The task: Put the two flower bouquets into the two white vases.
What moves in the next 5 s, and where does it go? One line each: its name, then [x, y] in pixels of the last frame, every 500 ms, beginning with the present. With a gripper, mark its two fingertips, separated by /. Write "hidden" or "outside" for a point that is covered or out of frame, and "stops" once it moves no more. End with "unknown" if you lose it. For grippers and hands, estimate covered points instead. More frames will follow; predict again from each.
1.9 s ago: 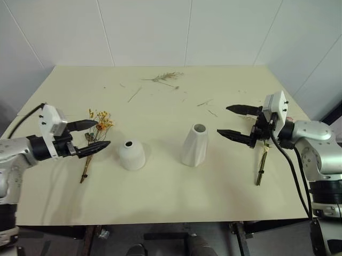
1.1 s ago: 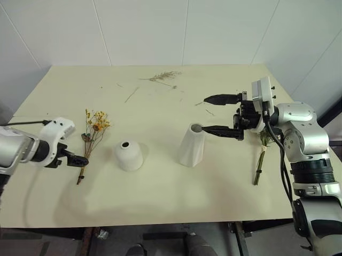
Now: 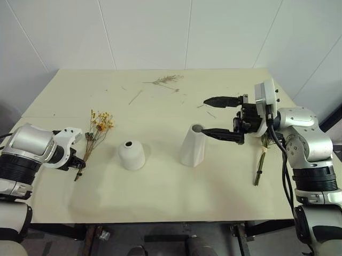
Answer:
yellow dried flower bouquet: [95, 138] [99, 113] [76, 49] [89, 47] [101, 60] [111, 68] [114, 73] [114, 79] [118, 86] [117, 94] [105, 113]
left gripper: [82, 163]/[85, 165] [94, 144]/[95, 146] [94, 98]/[95, 100] [114, 102]/[116, 104] [125, 117]/[127, 119] [132, 125]/[133, 127] [131, 128]/[133, 130] [130, 131]/[132, 134] [130, 134]/[132, 137] [131, 135]/[135, 141] [127, 131]/[138, 150]
right gripper: [203, 102]/[201, 131] [208, 101]/[205, 130] [215, 98]/[210, 127] [219, 98]/[213, 127] [221, 100]/[216, 130] [217, 111]/[215, 142] [215, 116]/[215, 148] [216, 117]/[215, 147] [216, 117]/[215, 146] [216, 116]/[215, 145] [224, 117]/[221, 145]

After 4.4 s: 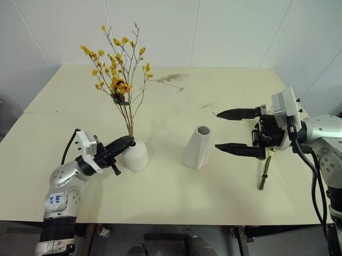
yellow dried flower bouquet: [121, 90] [104, 114] [106, 111] [107, 110] [103, 110] stops
pink and white flower bouquet: [274, 140] [274, 140] [274, 140] [274, 140] [274, 140] [274, 140] [276, 119] [285, 66] [268, 45] [250, 45] [236, 48]
left gripper: [133, 136]/[134, 139] [125, 132]/[138, 149] [134, 127]/[138, 153] [140, 122]/[136, 155] [125, 119]/[124, 152] [114, 121]/[114, 155] [110, 122]/[112, 155] [112, 119]/[115, 148] [119, 118]/[121, 144] [126, 118]/[128, 143] [128, 117]/[131, 143]
right gripper: [216, 116]/[215, 146] [216, 115]/[214, 145] [258, 125]/[249, 146] [289, 138]/[277, 148] [276, 146]/[270, 151] [260, 150]/[256, 155] [256, 137]/[253, 141] [257, 96]/[255, 99] [238, 79]/[236, 82] [219, 78]/[217, 81] [205, 82]/[202, 85]

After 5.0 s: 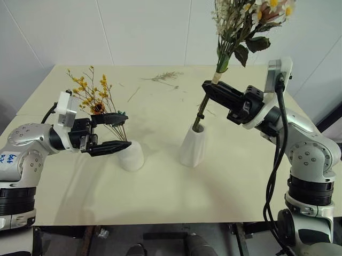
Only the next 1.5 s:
pink and white flower bouquet: [236, 48] [233, 56] [211, 69] [194, 85]
right gripper: [205, 82]/[202, 85] [206, 95]/[203, 99] [208, 96]/[198, 111] [215, 101]/[201, 117]

